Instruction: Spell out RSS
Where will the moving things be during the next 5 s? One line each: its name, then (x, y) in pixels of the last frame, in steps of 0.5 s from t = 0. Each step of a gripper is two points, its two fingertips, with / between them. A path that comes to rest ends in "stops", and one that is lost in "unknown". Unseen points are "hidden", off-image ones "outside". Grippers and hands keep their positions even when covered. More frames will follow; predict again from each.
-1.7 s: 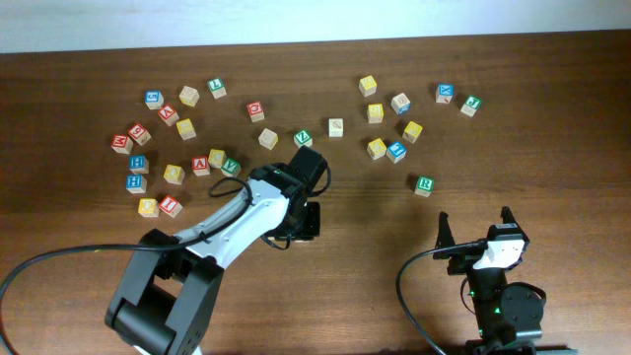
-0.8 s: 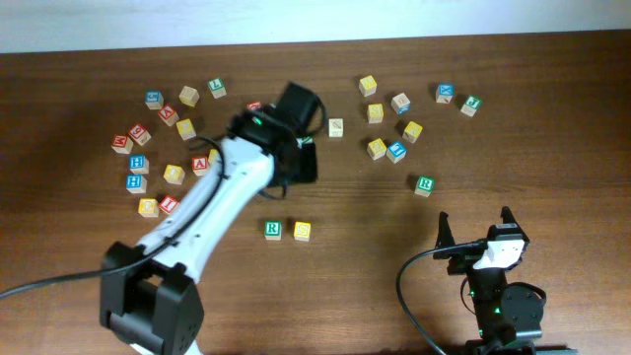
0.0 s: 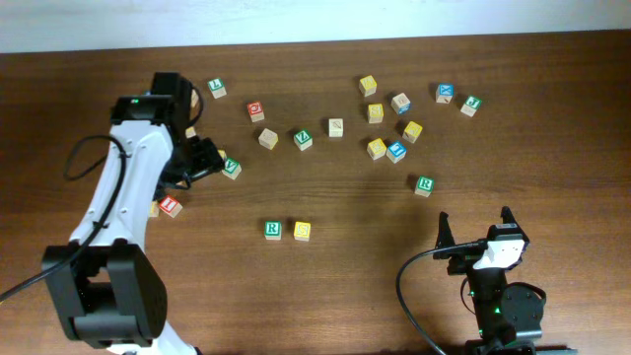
robot's left gripper: (165, 195)/(211, 173) (156, 196)/(201, 172) (152, 187)/(194, 160) (157, 138)/(200, 116) (174, 147)/(213, 125) (112, 175)/(153, 142) (105, 186)/(146, 151) stops
robot's right gripper: (443, 214)/(495, 211) (443, 214)/(495, 211) (443, 214)/(495, 211) (443, 214)/(495, 211) (443, 214)/(495, 211) (443, 214)/(495, 211) (409, 231)/(442, 214) (475, 239)/(510, 198) (424, 102)/(476, 84) (360, 104)/(403, 98) (358, 115)/(392, 114)

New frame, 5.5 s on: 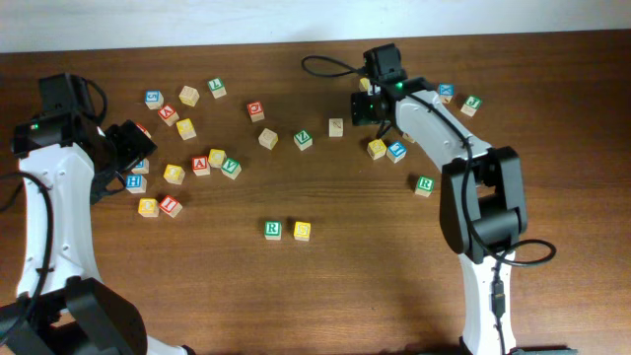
robot's right gripper: (357, 111)/(385, 108) (361, 114)/(378, 111) (364, 113)/(375, 112) (366, 105)/(376, 104) (348, 154)/(357, 153) (327, 223)/(338, 222) (325, 220)/(336, 219) (325, 217)/(346, 216) (307, 212)/(330, 208) (288, 228)/(310, 225) (291, 235)/(312, 234)

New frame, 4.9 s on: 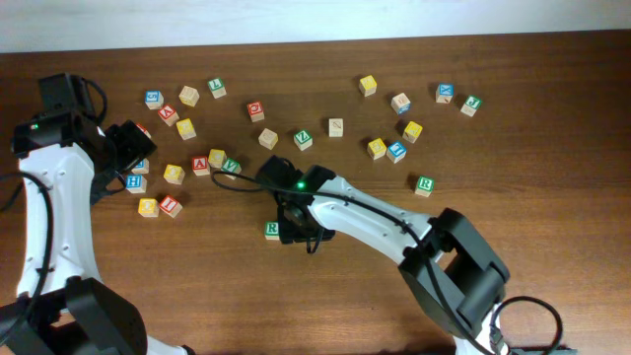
robot's right gripper: (291, 236)/(313, 234) (297, 236)/(309, 235) (306, 218)/(317, 218) (308, 214)/(319, 213) (308, 216)/(319, 215) (304, 217)/(323, 215) (320, 195)/(346, 191) (333, 214)/(359, 208) (331, 227)/(356, 222) (329, 222)/(351, 219) (332, 226)/(350, 223)

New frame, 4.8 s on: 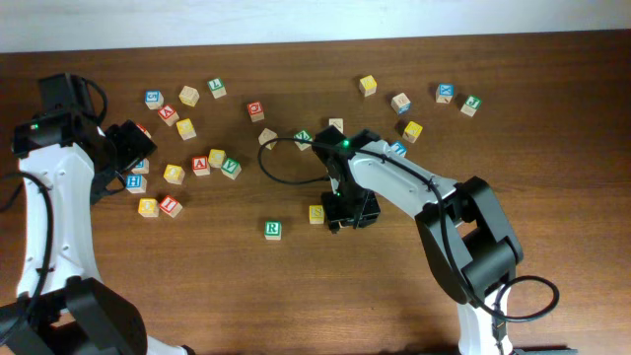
robot's left gripper: (106, 187)/(146, 151) (106, 187)/(146, 152) (106, 187)/(146, 152) (106, 187)/(146, 152) (106, 187)/(146, 151) (106, 187)/(146, 152) (106, 187)/(146, 151) (106, 187)/(146, 151) (115, 188)/(154, 153) (221, 233)/(266, 225) (243, 224)/(284, 223)
robot's right gripper: (333, 230)/(354, 227) (331, 223)/(347, 221) (328, 215)/(339, 214) (328, 214)/(339, 213) (327, 216)/(346, 214) (327, 210)/(347, 209) (335, 199)/(356, 198) (408, 177)/(422, 178) (392, 180)/(440, 182) (424, 165)/(473, 172) (424, 163)/(472, 170)

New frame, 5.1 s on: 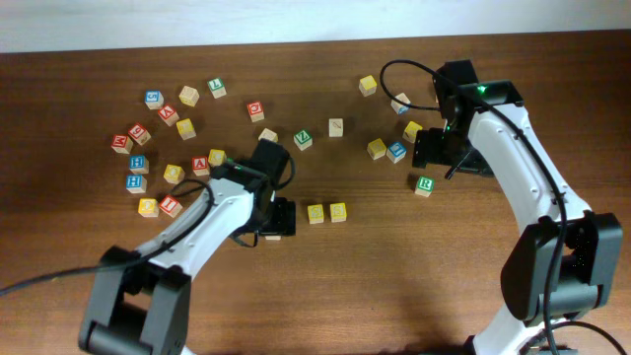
robot's left gripper: (246, 229)/(286, 228) (254, 234)/(276, 233) (259, 228)/(276, 227) (261, 231)/(277, 230) (263, 231)/(274, 231) (274, 209)/(284, 208) (293, 216)/(304, 216) (283, 219)/(296, 218) (283, 221)/(295, 221) (283, 220)/(298, 220) (280, 221)/(305, 221)

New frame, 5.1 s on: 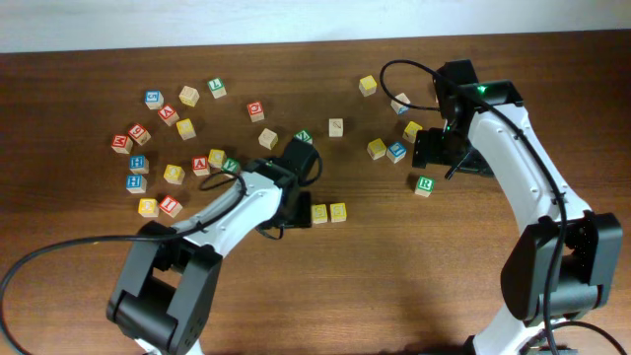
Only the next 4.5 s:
robot's left gripper: (277, 221)/(302, 220) (257, 192)/(286, 188) (195, 194)/(238, 182) (219, 212)/(219, 212) (262, 220)/(262, 220) (275, 221)/(275, 221) (285, 221)/(285, 221) (288, 215)/(288, 215) (288, 216)/(288, 216) (272, 227)/(272, 227)
robot's right gripper: (424, 163)/(472, 170) (424, 164)/(472, 170) (423, 162)/(471, 169) (416, 188)/(431, 192) (382, 207)/(382, 207) (354, 206)/(354, 206) (343, 216)/(343, 216) (338, 215)/(338, 215) stops

